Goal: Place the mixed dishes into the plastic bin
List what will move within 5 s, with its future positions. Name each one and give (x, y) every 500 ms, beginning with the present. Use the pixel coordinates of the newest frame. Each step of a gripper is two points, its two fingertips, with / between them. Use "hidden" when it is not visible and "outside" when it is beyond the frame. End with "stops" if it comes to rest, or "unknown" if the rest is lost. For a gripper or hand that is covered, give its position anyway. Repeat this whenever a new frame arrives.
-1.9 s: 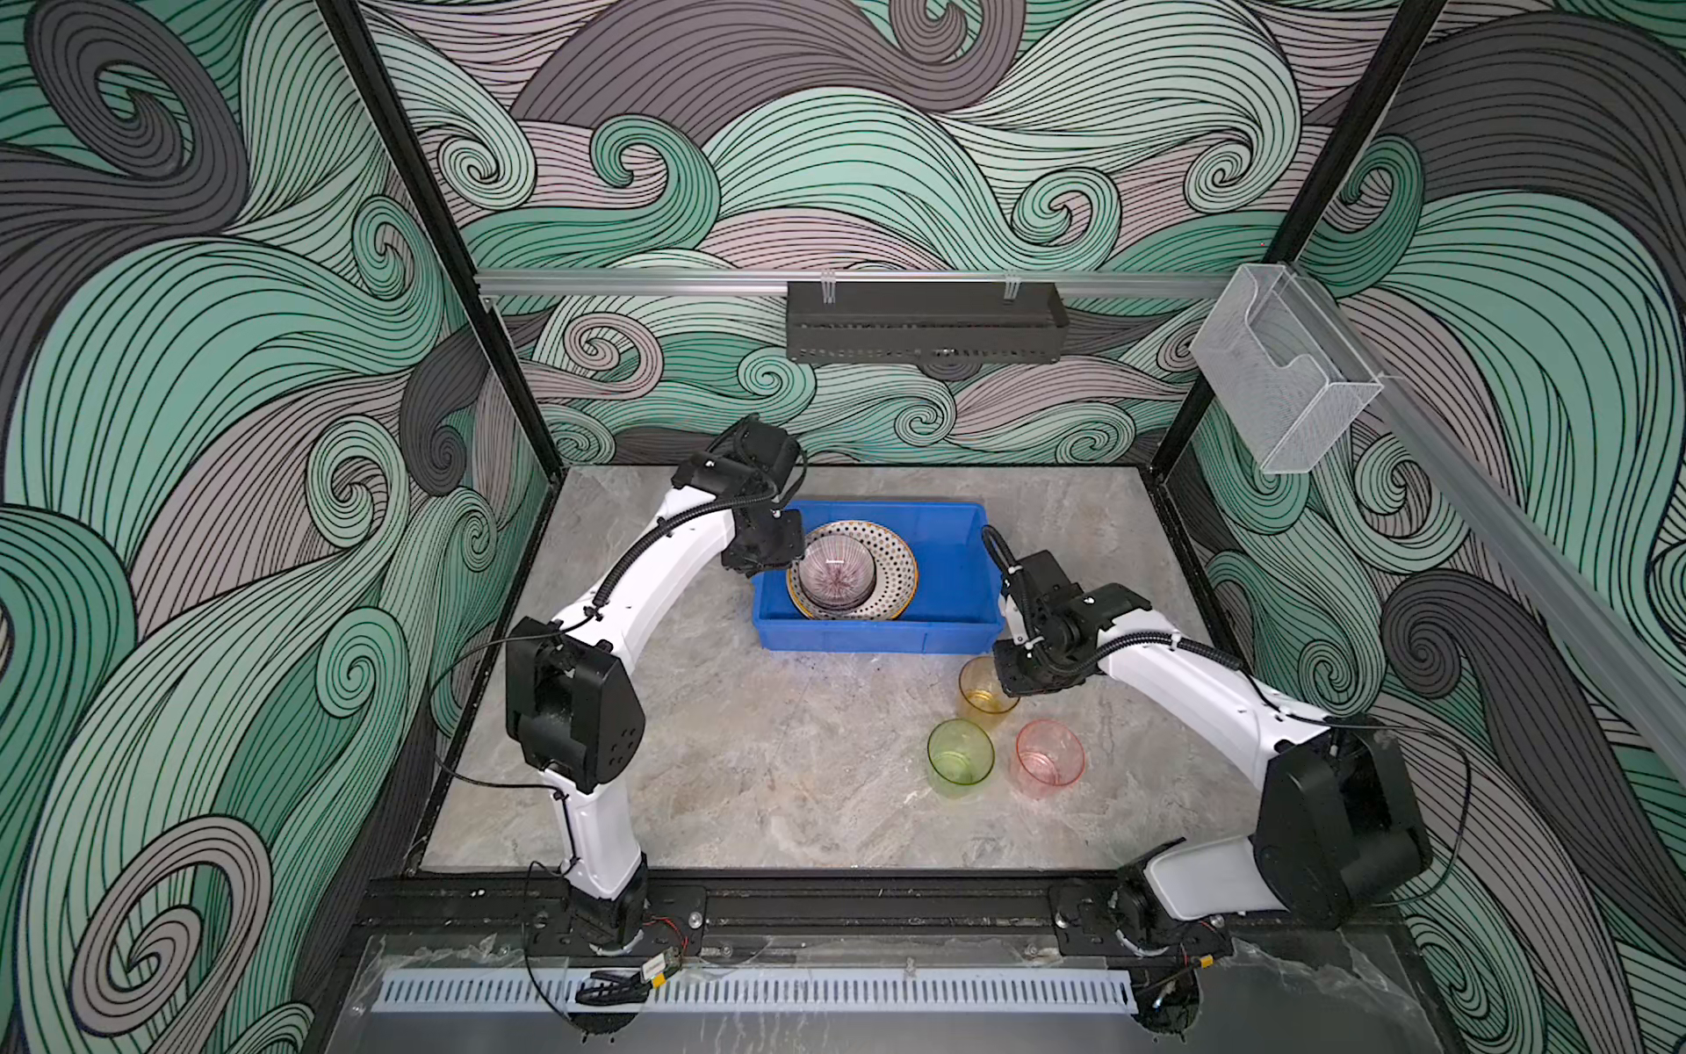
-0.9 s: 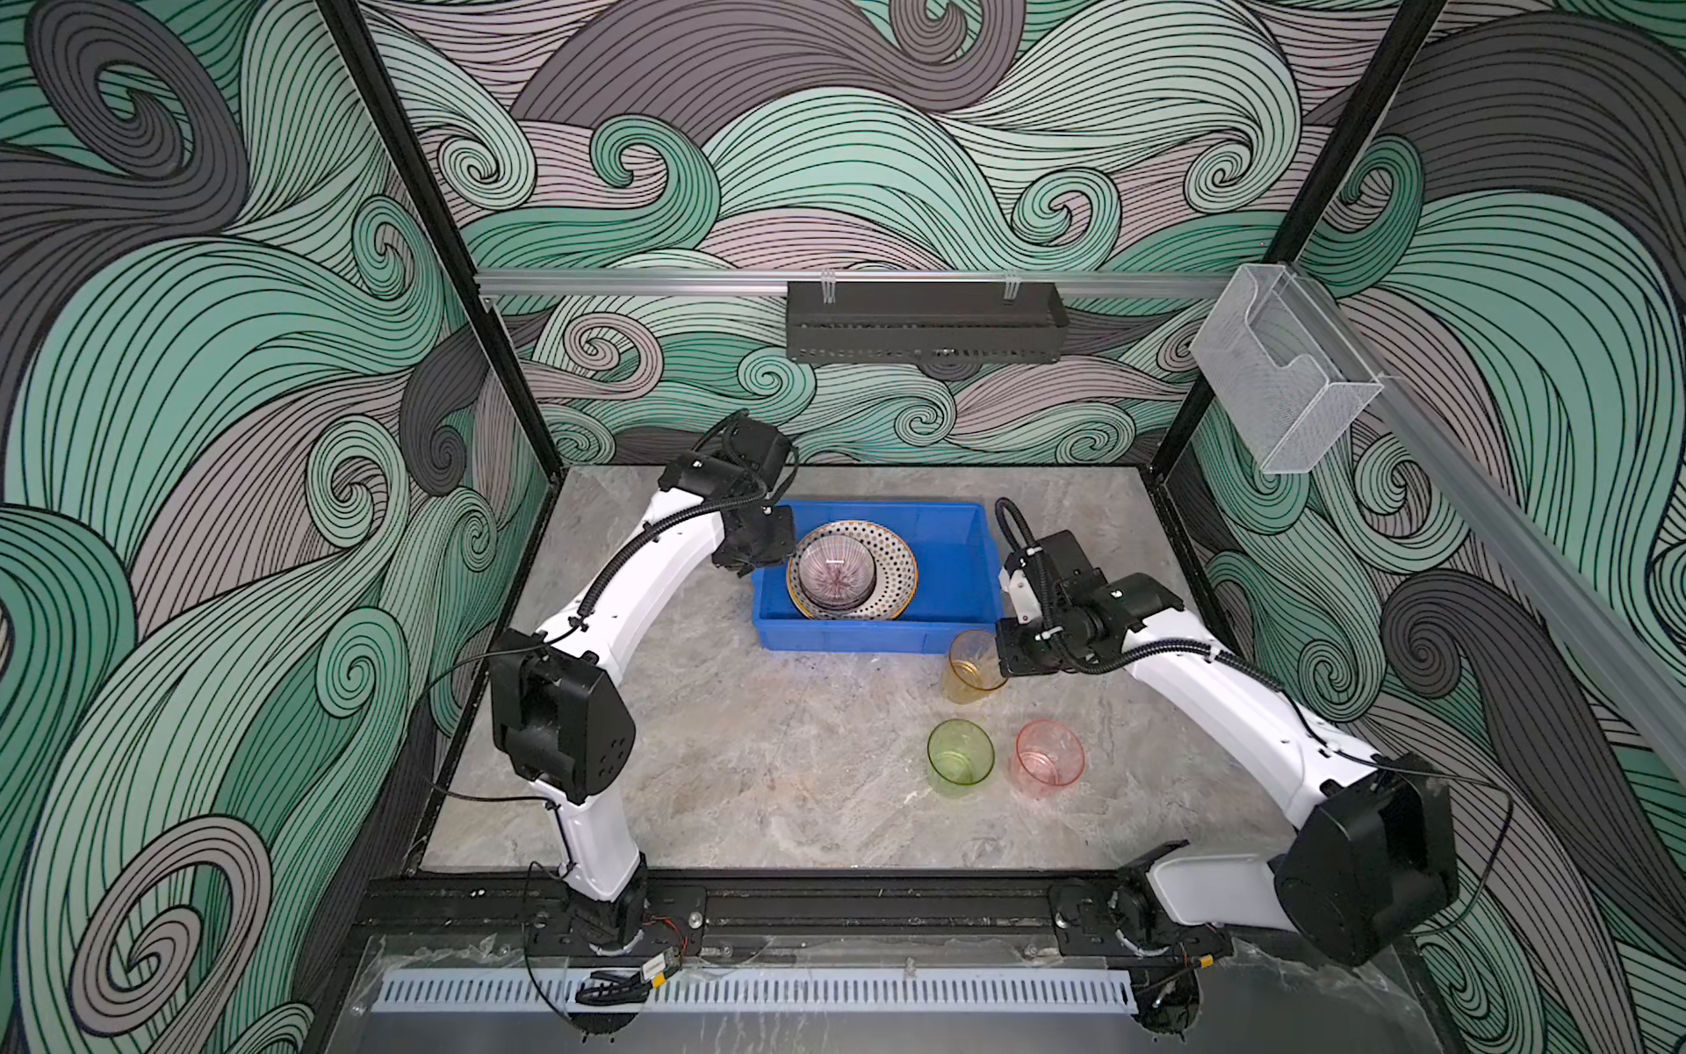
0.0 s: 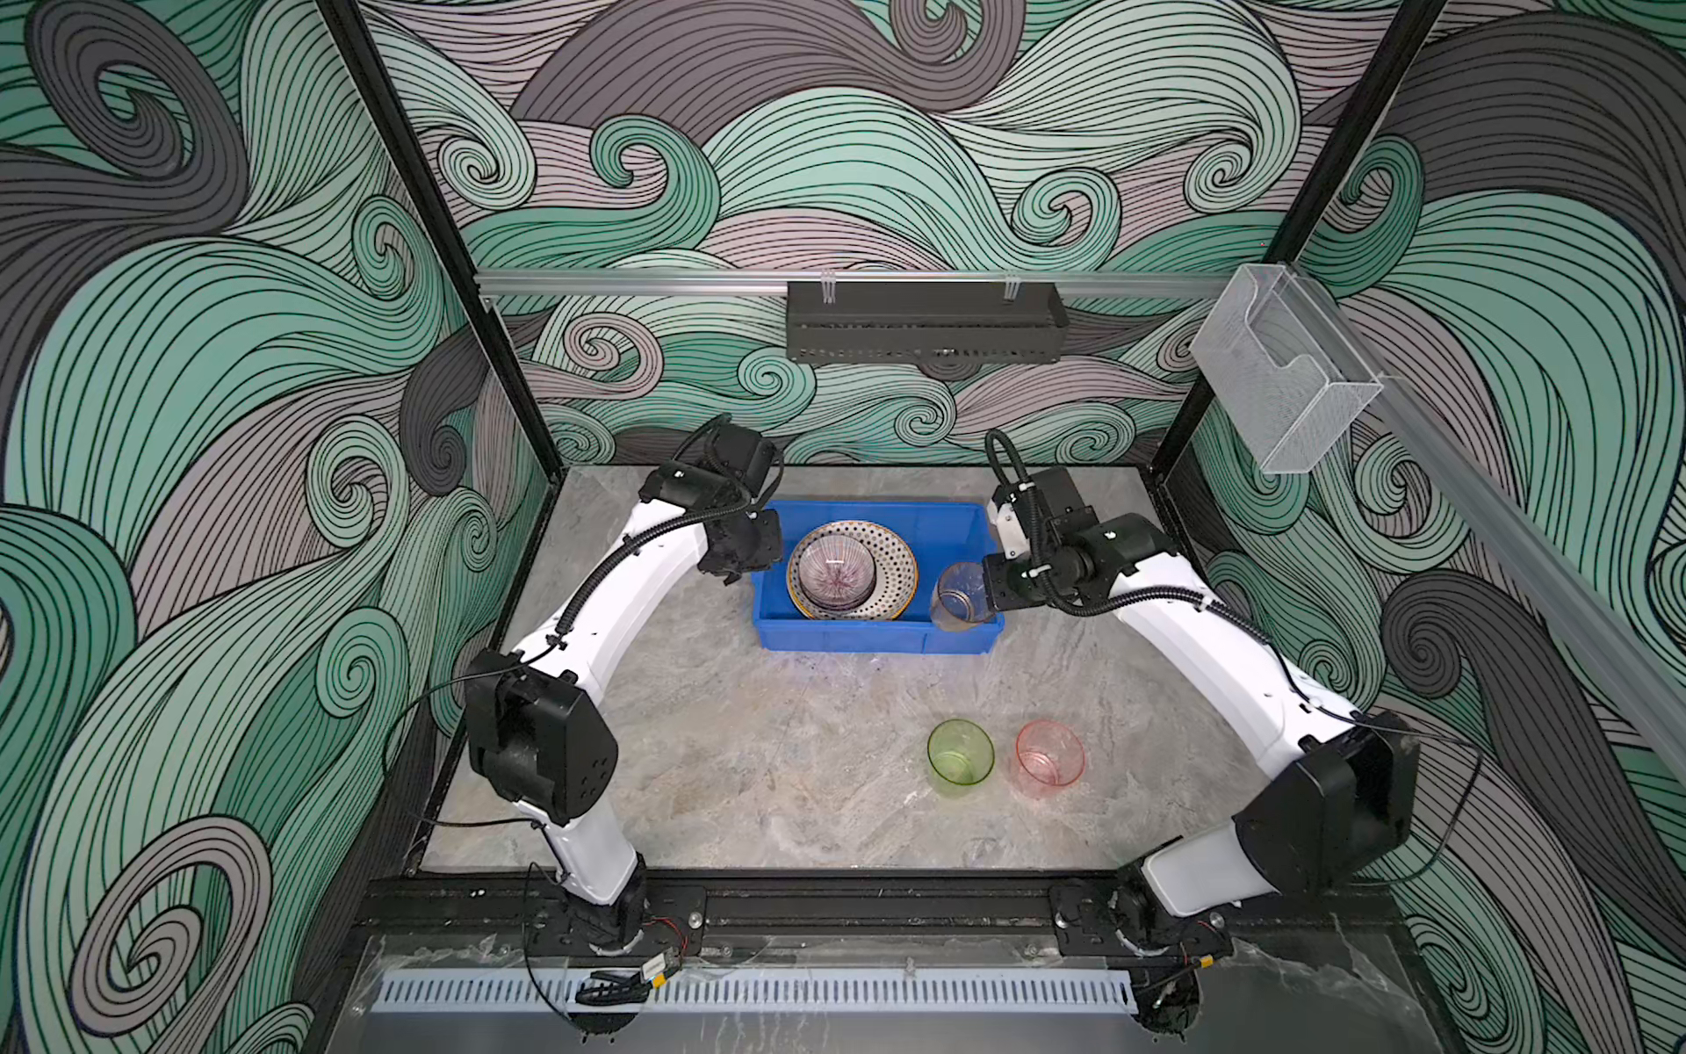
robot's right gripper: (995, 588)/(996, 588) (980, 572)/(981, 572) (980, 579)/(981, 579) (978, 582)/(980, 582) (977, 586)/(979, 586) (975, 588)/(980, 587) (970, 587)/(982, 586) (973, 568)/(987, 567) (981, 575)/(996, 574) (997, 601)/(1014, 600) (1006, 614)/(1024, 614)

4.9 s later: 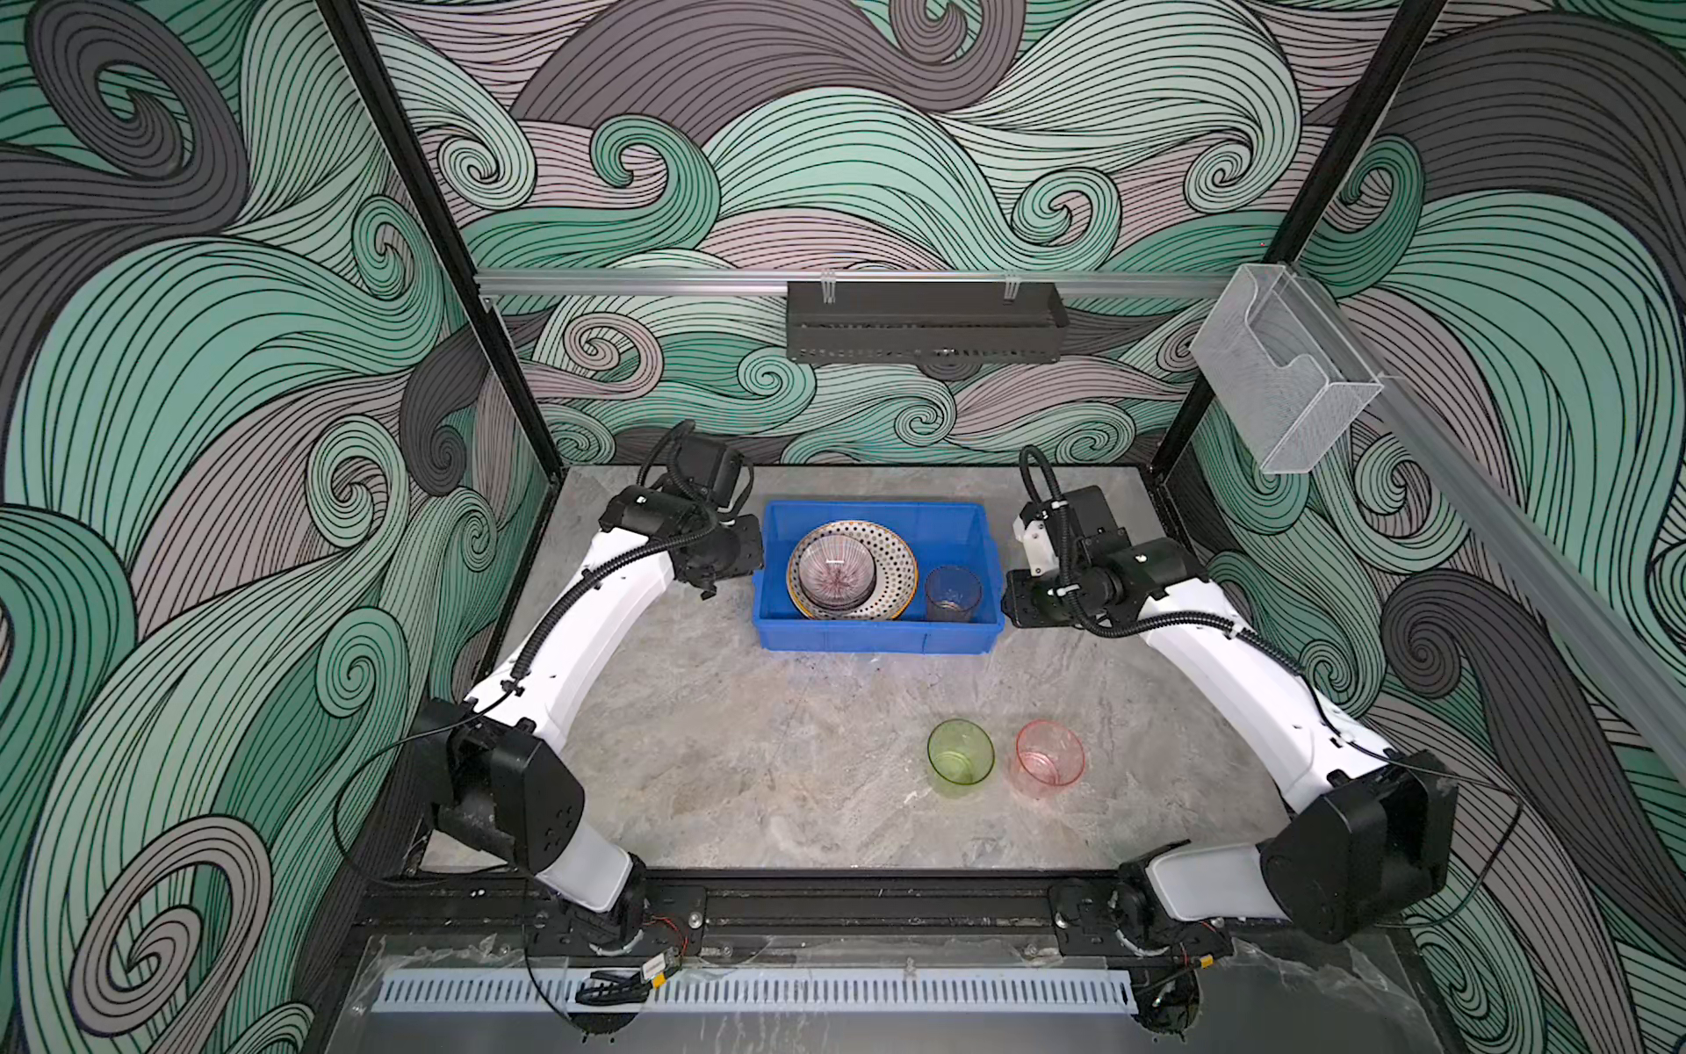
pink translucent cup: (1046, 756) (1046, 756) (1046, 756) (1046, 756) (1046, 756) (1046, 756) (1035, 748) (1029, 716) (1025, 680) (1014, 630) (992, 584)
robot's right gripper: (1003, 607)/(1022, 606) (1030, 651)/(1050, 651) (1049, 706)/(1072, 708) (1060, 741)/(1089, 746) (1077, 747)/(1100, 752) (1067, 756)/(1084, 760) (1064, 757)/(1065, 758) (1060, 731)/(1062, 731) (1060, 688)/(1062, 688) (1050, 637)/(1052, 637) (1026, 585)/(1028, 585)

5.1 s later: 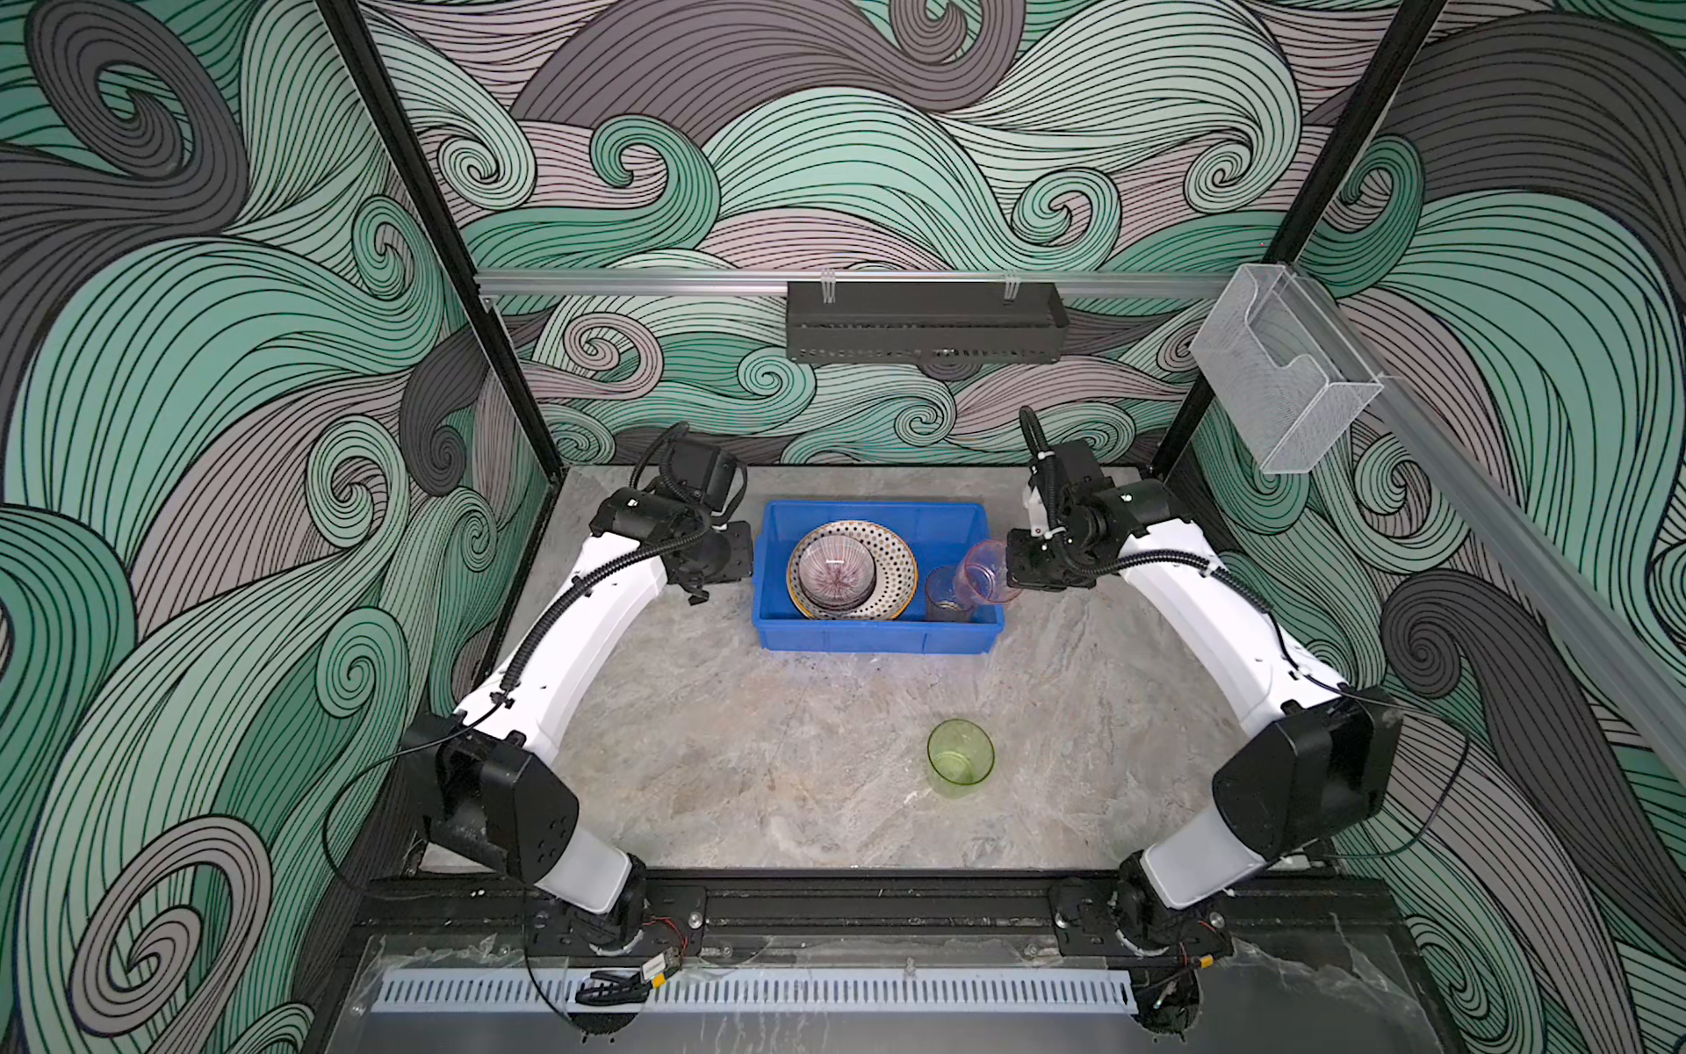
pink translucent cup: (988, 574) (962, 569) (951, 580) (949, 577) (948, 568) (949, 558) stops
robot's right gripper: (1020, 577)/(1021, 577) (992, 568)/(993, 568) (983, 576)/(984, 576) (980, 569)/(982, 569) (981, 561)/(983, 561) (977, 552)/(979, 552) (972, 549)/(986, 548) (963, 539)/(991, 538) (969, 535)/(1000, 534) (967, 591)/(995, 589) (970, 660)/(995, 654)

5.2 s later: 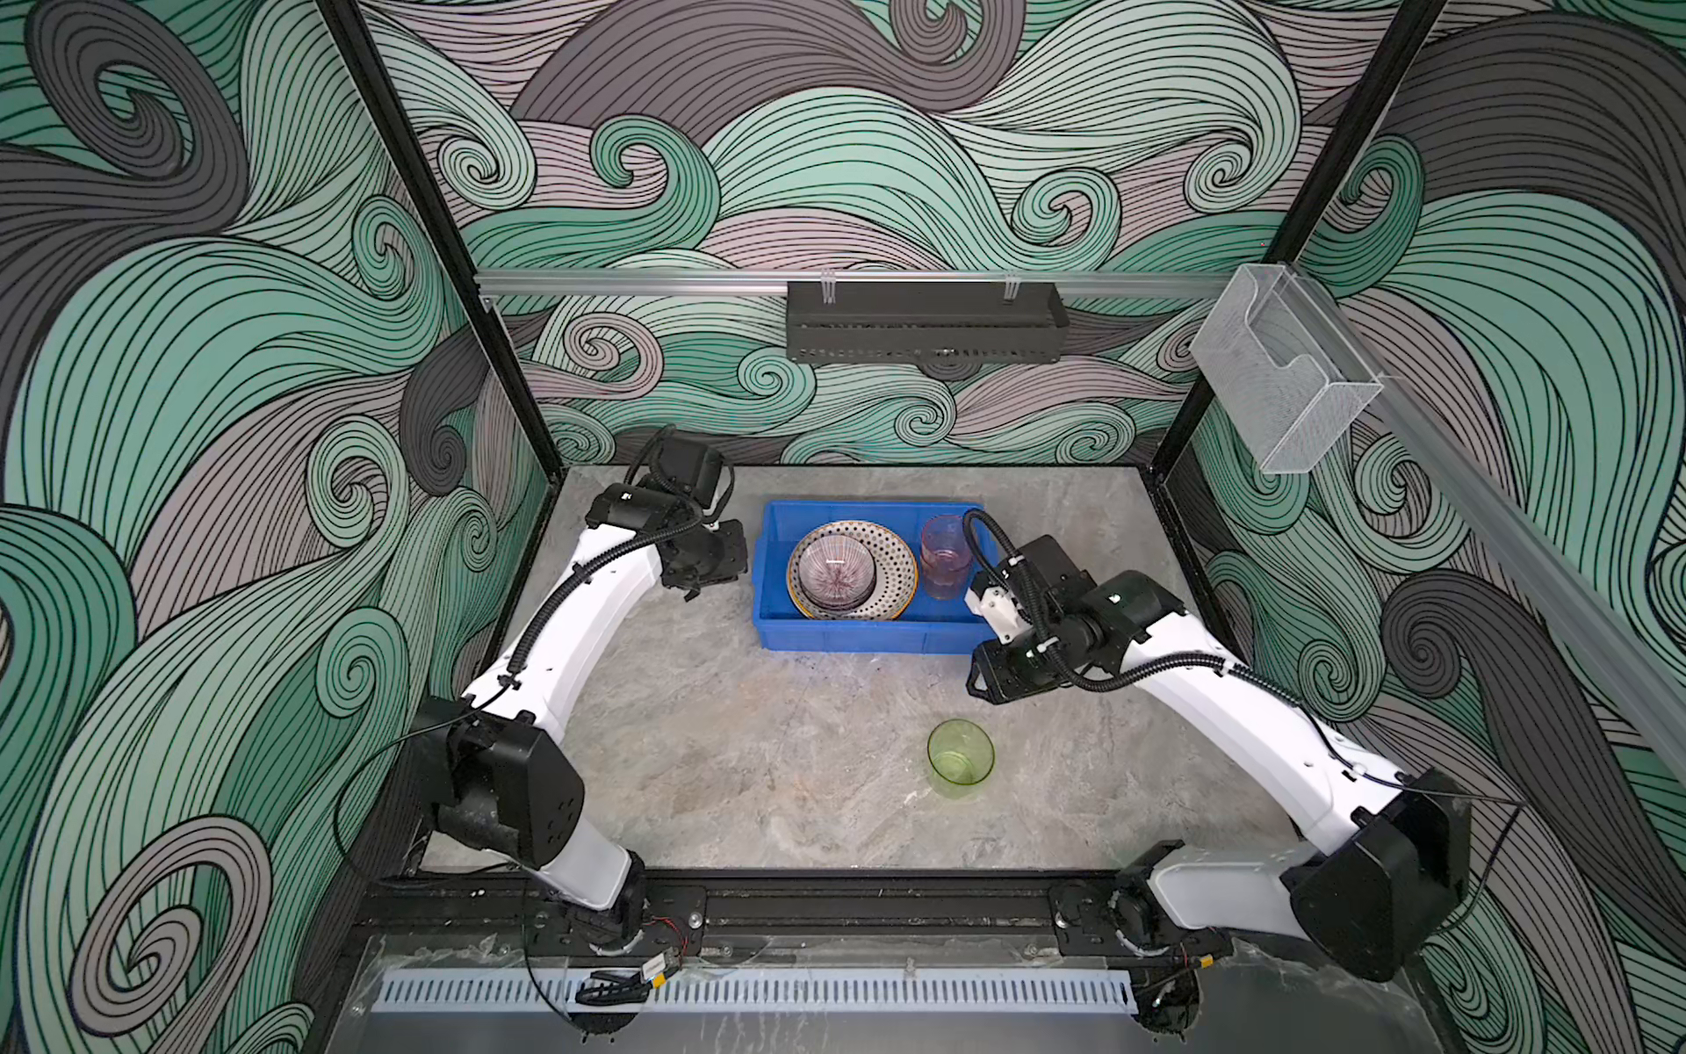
green translucent cup: (959, 756) (959, 756) (951, 755) (943, 755) (938, 741) (935, 717) (965, 626) (977, 554) (967, 524) stops
robot's right gripper: (969, 691)/(994, 684) (968, 745)/(991, 737) (971, 745)/(992, 737) (970, 743)/(991, 736) (958, 743)/(970, 740) (960, 707)/(962, 706) (998, 624)/(999, 623) (1014, 546)/(1016, 545) (999, 519)/(1000, 519) stops

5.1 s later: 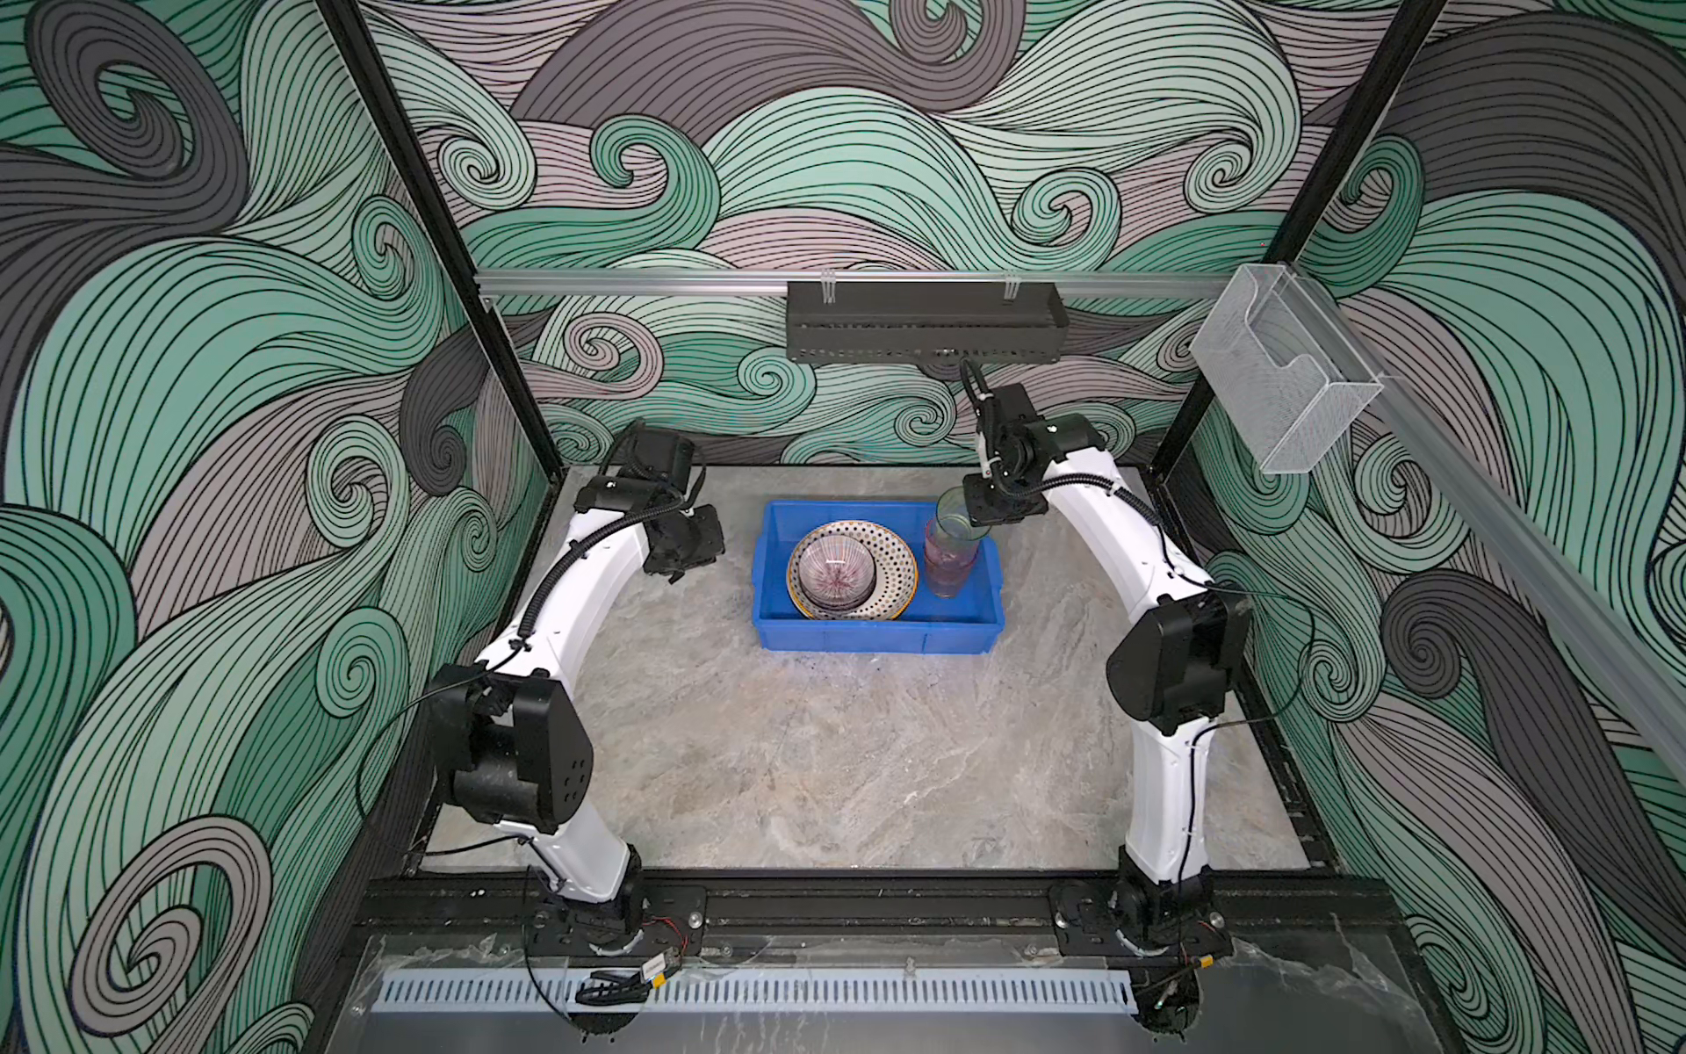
robot's left gripper: (698, 555)/(710, 552) (695, 551)/(707, 547) (697, 549)/(709, 545) (698, 554)/(709, 550) (698, 556)/(709, 552) (699, 556)/(711, 552) (697, 555)/(709, 551) (696, 553)/(708, 549) (670, 555)/(683, 551) (657, 606)/(675, 601) (626, 610)/(648, 605)
robot's right gripper: (989, 514)/(991, 514) (984, 516)/(985, 515) (984, 508)/(985, 508) (979, 515)/(986, 514) (978, 517)/(986, 516) (970, 512)/(987, 510) (972, 496)/(993, 494) (991, 515)/(1019, 511) (1040, 541)/(1081, 538) (1093, 581)/(1144, 591) (1099, 610)/(1165, 631)

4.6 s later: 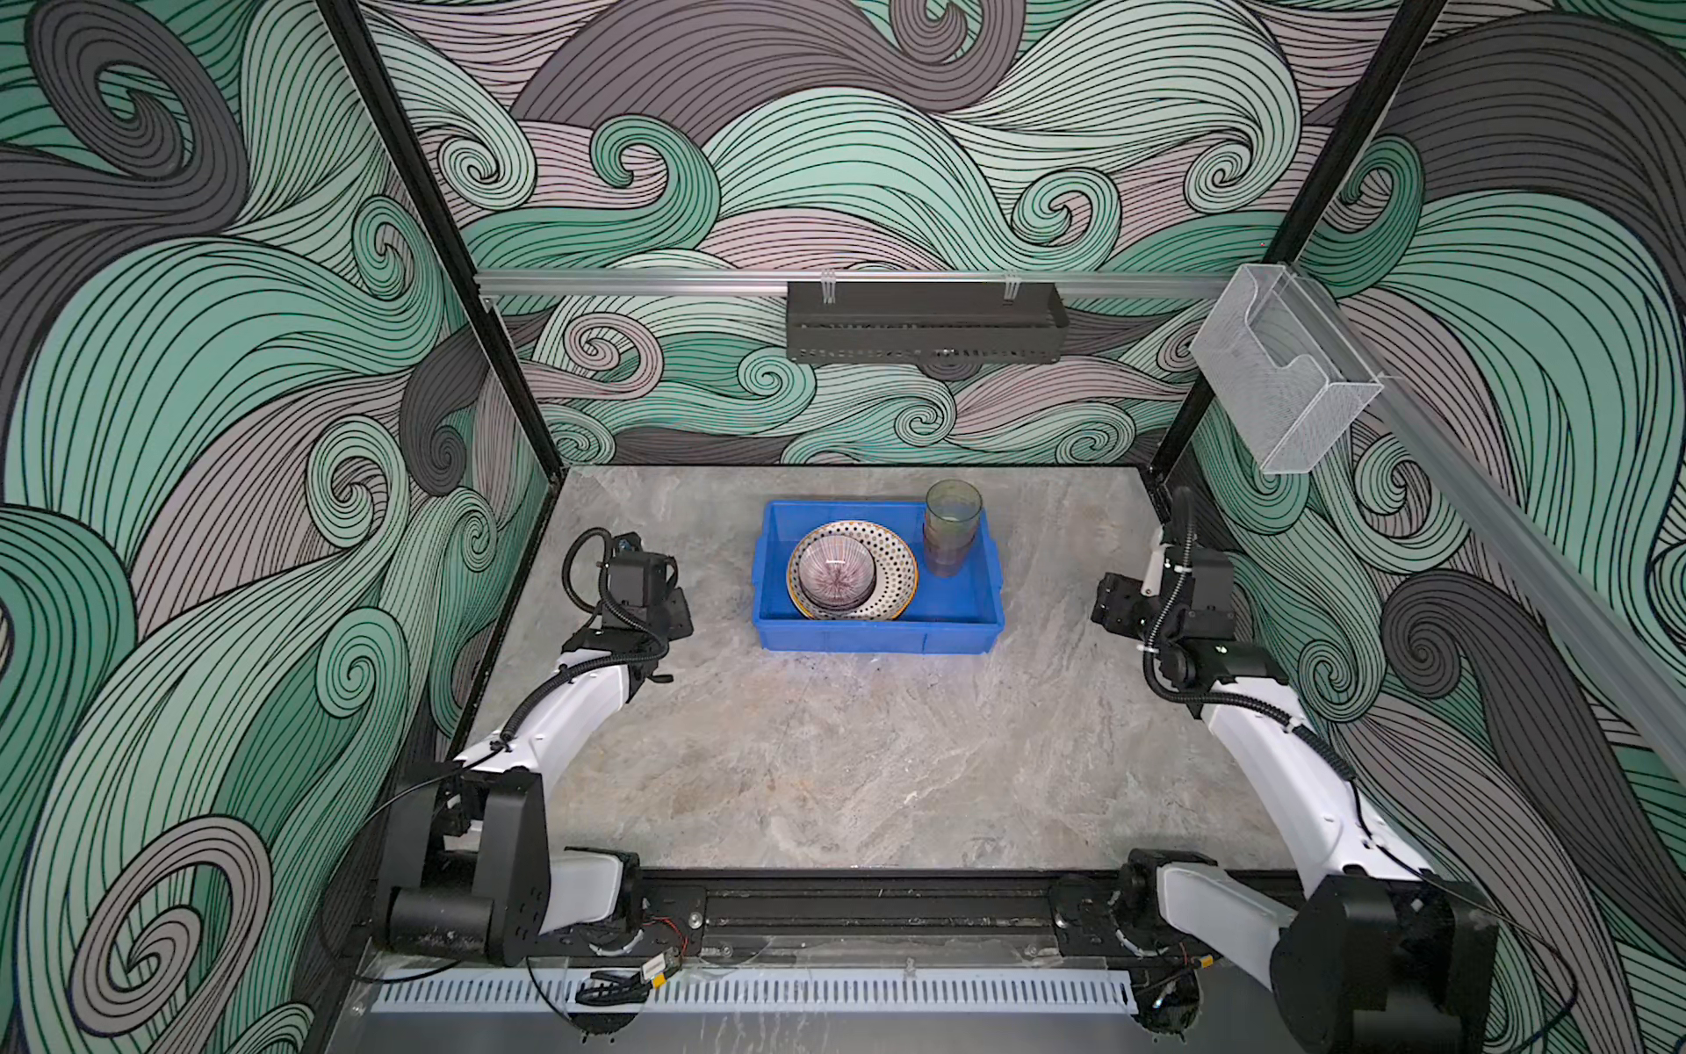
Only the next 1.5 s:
robot's right gripper: (1100, 586)/(1153, 599) (1098, 616)/(1163, 637) (1087, 605)/(1149, 623) (1039, 614)/(1099, 616)

